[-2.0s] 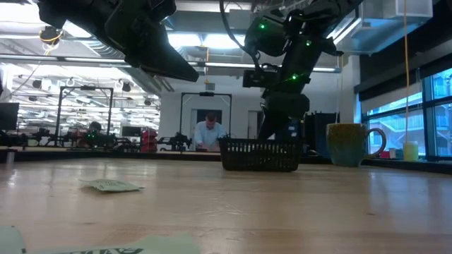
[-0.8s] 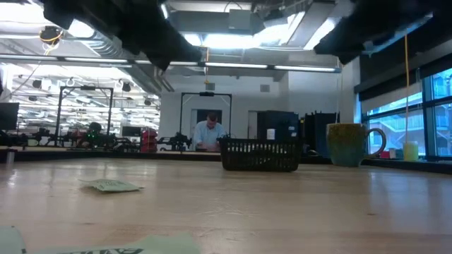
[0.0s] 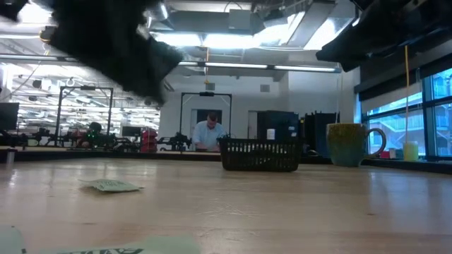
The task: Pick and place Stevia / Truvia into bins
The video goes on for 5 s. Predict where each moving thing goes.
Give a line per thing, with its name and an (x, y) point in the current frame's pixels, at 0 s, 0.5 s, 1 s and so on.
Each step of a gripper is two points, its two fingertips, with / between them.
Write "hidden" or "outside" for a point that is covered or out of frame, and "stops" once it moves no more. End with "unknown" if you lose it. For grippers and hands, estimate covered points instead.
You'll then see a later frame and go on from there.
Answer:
green sweetener packet: (112, 186) (107, 185) (124, 171) (197, 112) (263, 97) hidden hidden hidden hidden hidden hidden
green sweetener packet: (7, 241) (7, 241) (7, 241) (7, 241) (7, 241) (7, 241) (7, 241) (7, 241) (6, 240) (4, 236) (10, 225)
green Stevia packet: (113, 250) (113, 250) (113, 250) (113, 250) (113, 250) (113, 250) (113, 250) (113, 250) (110, 249) (103, 248) (98, 245)
robot's left gripper: (161, 101)/(145, 96) (116, 180)/(103, 182) (108, 188)/(104, 189) (223, 100)/(223, 100) (264, 109)/(264, 109) (256, 126)/(256, 126) (243, 106)/(244, 105) (170, 93)/(158, 91) (56, 172)/(18, 175) outside outside
robot's right gripper: (322, 51)/(317, 56) (323, 54)/(318, 59) (324, 56)/(318, 61) (324, 56)/(319, 61) (325, 60)/(319, 65) (324, 80)/(318, 83) stops

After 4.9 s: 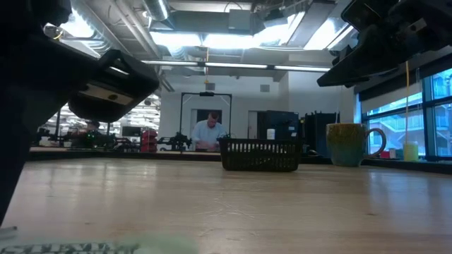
green sweetener packet: (3, 233) (73, 175) (249, 84) (257, 127) hidden hidden hidden hidden hidden hidden hidden
green Stevia packet: (97, 248) (99, 238) (99, 238) (99, 238) (99, 238) (99, 238) (99, 238) (96, 232) (104, 213) (208, 127) (264, 110)
robot's left gripper: outside (115, 105)/(115, 105) (256, 78)/(256, 78) (251, 129)/(251, 129) (247, 121)/(248, 122) (217, 86)/(209, 83) (138, 108)/(104, 102) (93, 246)/outside (86, 248)/(85, 248) (243, 83)/(243, 83) (261, 109)/(261, 109)

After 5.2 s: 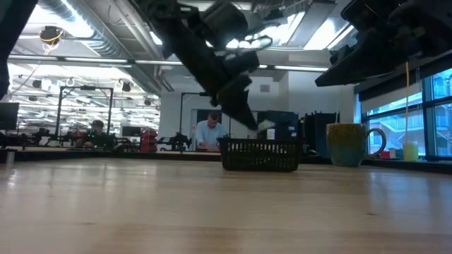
robot's left gripper: (256, 128)/(256, 128) (249, 132)/(251, 133) (212, 83)/(212, 82) (169, 50)/(169, 49) (148, 56)/(148, 56) (135, 58)/(135, 58) (131, 57)/(131, 57) (131, 56)/(131, 56) (131, 57)/(131, 57) (131, 62)/(131, 62) (131, 62)/(131, 62)
robot's right gripper: (322, 81)/(316, 83) (323, 82)/(317, 85) (342, 73)/(338, 75) (359, 53)/(354, 57) (367, 53)/(363, 57) (367, 55)/(363, 60) (367, 53)/(363, 58) (367, 51)/(363, 56) (367, 51)/(363, 56) (364, 56)/(360, 61) (355, 65)/(354, 68)

